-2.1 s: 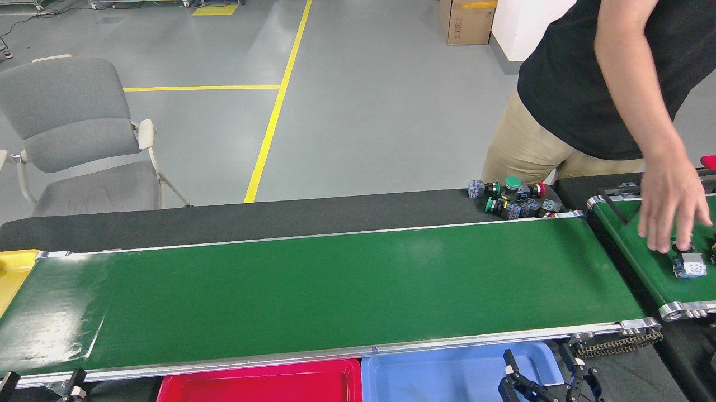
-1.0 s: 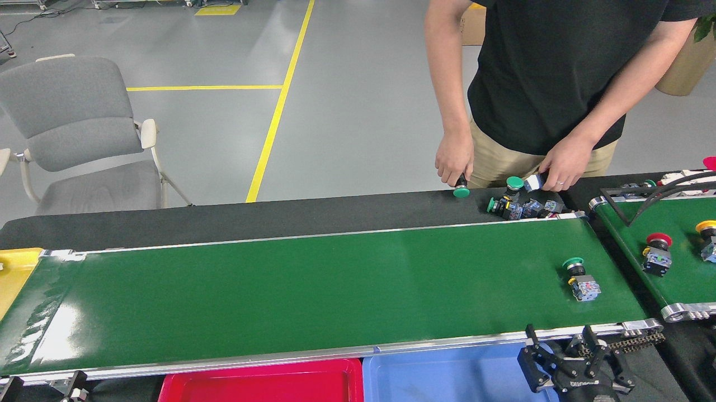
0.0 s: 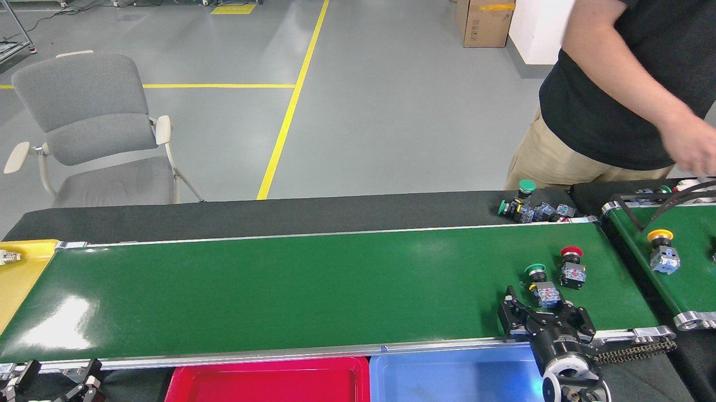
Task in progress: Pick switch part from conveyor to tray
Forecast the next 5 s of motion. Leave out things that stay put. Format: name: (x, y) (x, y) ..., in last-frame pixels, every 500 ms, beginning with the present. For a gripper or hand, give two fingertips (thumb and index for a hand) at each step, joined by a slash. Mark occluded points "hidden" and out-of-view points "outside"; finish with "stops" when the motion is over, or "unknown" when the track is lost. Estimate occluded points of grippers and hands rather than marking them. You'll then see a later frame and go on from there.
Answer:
green push-button switch: (541, 287) (505, 278) hidden hidden hidden hidden hidden hidden hidden hidden hidden
red push-button switch: (572, 268) (547, 268) (528, 271) (496, 270) (474, 272) (456, 273) (438, 274) (351, 345) hidden hidden hidden
yellow push-button switch: (663, 252) (578, 260) (554, 267) (520, 266) (498, 267) (482, 267) (466, 265) (443, 264) (416, 265) (393, 266) (372, 267)
red push-button switch: (714, 252) (693, 247) (665, 252) (600, 257) (574, 257) (557, 261) (537, 264) (512, 265) (485, 265) (460, 267) (439, 268)
green push-button switch: hidden hidden (707, 242) (676, 241) (635, 251) (598, 266) (579, 269) (556, 270) (529, 270) (504, 271) (484, 272)
red push-button switch: hidden hidden hidden (707, 239) (687, 241) (662, 247) (640, 265) (617, 278) (589, 279) (565, 279) (545, 282)
white circuit breaker: hidden hidden hidden hidden hidden (709, 246) (694, 251) (669, 255) (632, 264) (603, 271) (583, 274)
green push-button switch: (525, 193) (521, 192) (527, 194) (526, 196) (590, 177) (678, 148) (714, 238) (704, 242) (680, 246) (646, 256) (615, 270)
green push-button switch: (516, 211) (514, 210) (518, 212) (514, 211) hidden hidden hidden hidden (701, 209) (693, 217) (679, 230)
red push-button switch: (544, 211) (541, 210) (546, 213) (540, 210) (540, 207) hidden hidden hidden hidden hidden (704, 242)
hand on the left: (715, 162)/(712, 175) (557, 153)/(549, 166) (532, 170)/(517, 179) (524, 189)/(507, 211) (599, 166)/(586, 193) (703, 155)/(697, 179) (636, 190)/(623, 202) (576, 192)/(556, 200) outside outside (611, 172)/(599, 177)
hand on the right: outside (684, 169)/(709, 168) outside (564, 198)/(577, 213) (558, 198)/(565, 210) outside (707, 166)/(714, 165) (669, 177)/(681, 184) outside outside (707, 173)/(714, 179)
robot's left gripper: (40, 362)/(96, 362) (39, 361)/(94, 361) (39, 360)/(95, 359) (34, 364)/(90, 362) (34, 362)/(91, 360) (37, 358)/(93, 357) (48, 352)/(103, 352) (48, 353)/(103, 353) (48, 357)/(103, 358) (48, 359)/(103, 359) (60, 349)/(113, 351)
robot's right gripper: (546, 292)/(517, 290) (498, 282)/(497, 282) (326, 378)/outside (485, 323)/(441, 337) (545, 312)/(495, 310) (473, 290)/(427, 294) (446, 270)/(433, 271) (371, 308)/(356, 317) (350, 339)/(307, 377) (514, 318)/(462, 316) (454, 275)/(408, 278)

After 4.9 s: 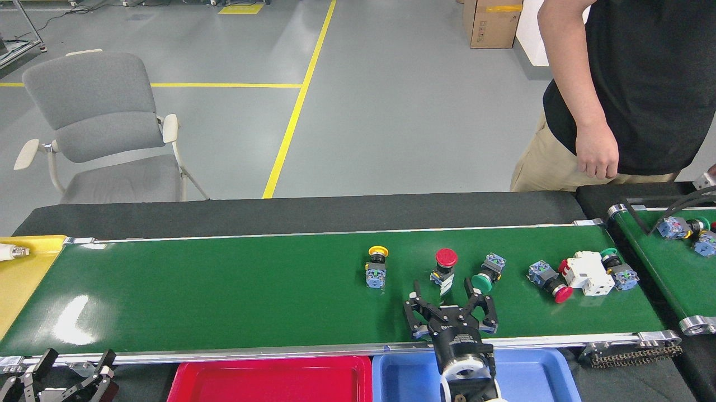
red push-button switch: hidden hidden hidden hidden (311, 390) (314, 390) (317, 387) (319, 386) (327, 387) stops
yellow push-button switch: (376, 267) (356, 268) (332, 269) (306, 269) (267, 274) (244, 276) (227, 274) (221, 284) (256, 357) (243, 377) (247, 374)
red push-button switch: (443, 268) (423, 269) (402, 268) (314, 383) hidden hidden hidden hidden hidden hidden hidden
green push-button switch: (488, 272) (471, 271) (450, 268) (424, 269) (385, 269) (363, 270) (342, 271) (322, 271) (309, 272) (278, 275) (259, 274)
red push-button switch: (549, 281) (528, 284) (503, 285) (477, 285) (438, 282) (414, 283) (392, 286) (362, 300) (300, 394) hidden (288, 400)
white circuit breaker: (587, 274) (567, 276) (542, 277) (515, 277) (475, 272) (452, 274) (432, 275) (410, 277) (396, 279) (365, 281) (346, 281)
green push-button switch: (619, 269) (601, 273) (576, 274) (549, 274) (509, 268) (486, 270) (465, 271) (445, 273) (432, 277) (402, 278) (382, 278)
green push-button switch: (681, 228) (669, 239) (644, 253) (617, 258) (574, 248) (552, 250) (533, 254) (514, 256) (503, 261) (474, 261) (455, 262)
red push-button switch: (707, 241) (694, 247) (678, 260) (618, 266) (577, 257) (555, 259) (536, 261) (516, 264) (503, 270) (473, 269) (453, 271)
green push-button switch: hidden hidden (714, 234) (697, 246) (650, 234) (593, 239) (562, 243) (544, 247) (534, 252) (504, 252) (485, 255)
red push-button switch: hidden hidden hidden hidden (695, 279) (658, 285) (595, 286) (564, 287) (553, 294) (522, 293) (503, 296)
red push-button switch: hidden hidden hidden hidden (682, 237) (653, 239) (619, 251) (612, 267) (604, 277) (571, 276) (551, 278)
white circuit breaker: hidden hidden hidden hidden (712, 224) (699, 232) (679, 237) (659, 245) (642, 264) (601, 268) (583, 272)
hand on the left: (614, 175)/(602, 179) (597, 162)/(587, 172) (561, 68)/(553, 80) (577, 62)/(566, 76) (555, 42)/(546, 53) (513, 111)/(499, 108) (561, 143)/(548, 158) (532, 175)/(520, 186) (541, 179)/(530, 188) (537, 180)/(526, 190) (545, 182)/(532, 191)
hand on the right: (707, 173)/(714, 179) outside outside outside outside outside (674, 140)/(677, 148) (662, 162)/(667, 167) (679, 176)/(681, 184) (668, 174)/(666, 181) (679, 179)/(683, 184)
robot's left gripper: (55, 352)/(109, 353) (63, 346)/(115, 348) (79, 338)/(129, 342) (135, 318)/(180, 332) (196, 287)/(237, 301) (201, 283)/(240, 293) (199, 279)/(237, 286) (219, 280)/(221, 280) (238, 360)/(272, 392) (140, 366)/(188, 373) (133, 318)/(179, 331)
robot's right gripper: (464, 280)/(417, 283) (435, 265)/(414, 267) (403, 266)/(402, 266) (326, 328)/(279, 360) (459, 342)/(409, 346) (451, 291)/(404, 298) (391, 283)/(379, 286) (372, 290)/(369, 291) (343, 360)/(301, 401) (513, 359)/(459, 359) (470, 290)/(421, 290)

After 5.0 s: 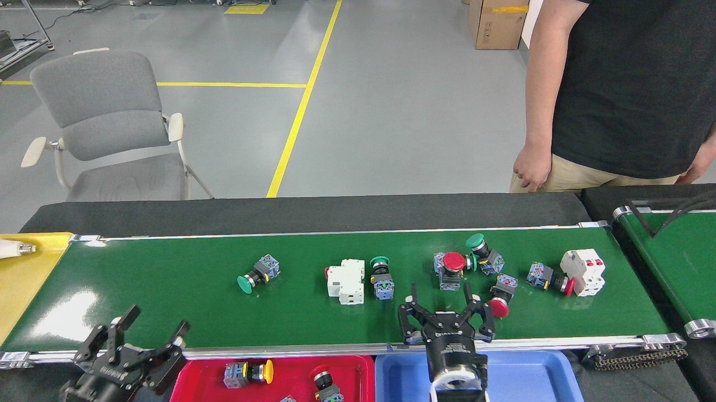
green push-button switch: (258, 274) (235, 274) (215, 275) (208, 298) (261, 374) (278, 382) (281, 383) (284, 381) (285, 380) (281, 383) (278, 385)
white circuit breaker: (346, 281) (320, 281) (298, 282) (268, 284) (250, 284) (223, 287) (198, 287) (179, 286) (160, 283) (142, 282) (208, 310)
green push-button switch: (381, 278) (356, 278) (333, 278) (304, 280) (285, 281) (259, 283) (234, 284) (213, 284) (195, 273) (178, 275) (153, 278)
green push-button switch: (454, 262) (430, 262) (404, 260) (359, 254) (342, 255) (317, 257) (293, 258) (274, 258) (253, 257) (225, 261) (196, 264)
red push-button switch: (452, 271) (426, 271) (403, 272) (367, 297) (331, 378) (351, 378) (352, 374) (354, 374) (355, 372) (352, 373) (349, 375)
green push-button switch: (484, 255) (460, 255) (435, 253) (401, 254) (384, 256) (360, 257) (336, 258) (317, 258) (296, 257) (269, 260) (240, 263)
red push-button switch: (502, 296) (479, 289) (462, 276) (433, 275) (415, 277) (389, 278) (364, 279) (344, 279) (319, 278) (291, 281) (263, 284)
red push-button switch: (550, 278) (524, 279) (500, 278) (470, 278) (453, 281) (427, 282) (401, 283) (380, 283) (363, 271) (335, 274) (307, 276)
white circuit breaker: (583, 272) (556, 271) (532, 271) (503, 271) (486, 274) (460, 275) (435, 275) (415, 276) (394, 275) (457, 325) (511, 372)
hand on the right: (679, 179)/(684, 184) (679, 179)/(684, 184) (676, 179)/(681, 184) (668, 176)/(674, 181) (679, 179)/(684, 184) (673, 178)/(679, 182) (672, 178)/(678, 182) (677, 180)/(682, 184) (678, 181)/(684, 185) (669, 177)/(674, 182) (662, 174)/(668, 178)
robot's left gripper: (135, 314)/(181, 328) (193, 285)/(229, 302) (187, 281)/(222, 291) (207, 283)/(214, 285) (254, 364)/(285, 399) (179, 347)/(222, 367) (106, 351)/(157, 355) (155, 299)/(201, 301) (155, 288)/(175, 287) (148, 288)/(156, 288) (167, 325)/(175, 328)
robot's right gripper: (468, 288)/(419, 289) (452, 281)/(407, 284) (411, 269)/(405, 270) (364, 291)/(363, 291) (341, 341)/(294, 372) (429, 328)/(376, 337) (479, 320)/(427, 322) (427, 276)/(385, 282) (395, 273)/(394, 273) (462, 339)/(461, 339) (579, 371)/(533, 390)

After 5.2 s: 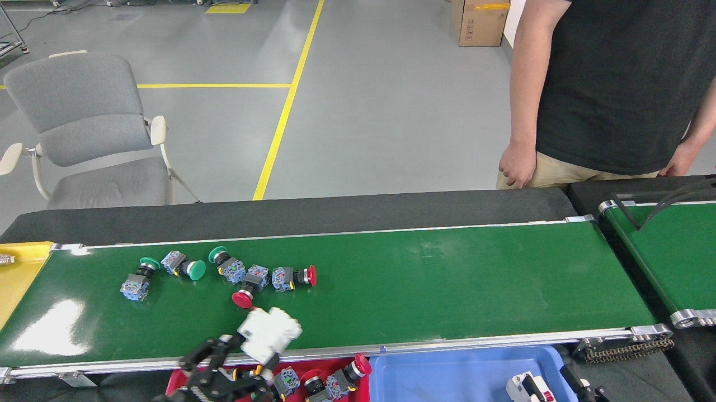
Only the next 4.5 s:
green push-button switch: (140, 280) (113, 282) (87, 286) (68, 284) (44, 284) (23, 288) hidden (7, 290) (7, 289) (5, 280)
green push-button switch: (183, 266) (158, 269) (132, 271) (114, 270) (90, 270) (58, 276) (34, 280) (31, 273) (29, 277) (22, 285)
green push-button switch: (227, 265) (202, 267) (176, 269) (157, 269) (133, 270) (102, 275) (79, 276) (74, 267) (53, 266) (43, 271)
red push-button switch: (251, 286) (224, 288) (197, 291) (177, 290) (152, 291) (122, 295) (125, 298) (187, 326) (220, 385) (229, 398)
red push-button switch: (294, 277) (268, 279) (242, 282) (222, 282) (198, 283) (168, 285) (158, 279) (166, 270) (144, 271) (124, 269)
hand on the left: (531, 178)/(519, 188) (531, 178)/(519, 187) (523, 163)/(510, 171) (486, 136)/(474, 141) (431, 119)/(423, 122) (352, 111)/(347, 114) (242, 127)/(240, 124) (148, 177)/(155, 165) (123, 193)/(121, 194) (126, 195)/(118, 201)
hand on the right: (660, 173)/(666, 176) (659, 173)/(665, 176) (652, 171)/(659, 175) (612, 161)/(617, 168) (534, 147)/(536, 156) (408, 155)/(413, 164) (314, 181)/(320, 188) (312, 168)/(318, 175) (269, 166)/(278, 172) (257, 175)/(266, 181)
robot's left gripper: (258, 337)/(264, 342) (380, 374)/outside (318, 352)/(362, 383) (75, 360)/(128, 365) (70, 310)/(120, 315) (100, 297)/(142, 301) (118, 290)/(127, 290) (191, 319)/(201, 325) (195, 355)/(232, 385) (58, 366)/(114, 366)
robot's right gripper: (573, 372)/(526, 387) (564, 352)/(511, 352) (572, 350)/(518, 354) (541, 346)/(491, 357) (538, 344)/(489, 356) (532, 332)/(484, 346) (521, 329)/(473, 344) (529, 330)/(480, 343) (584, 342)/(530, 348) (589, 345)/(535, 346)

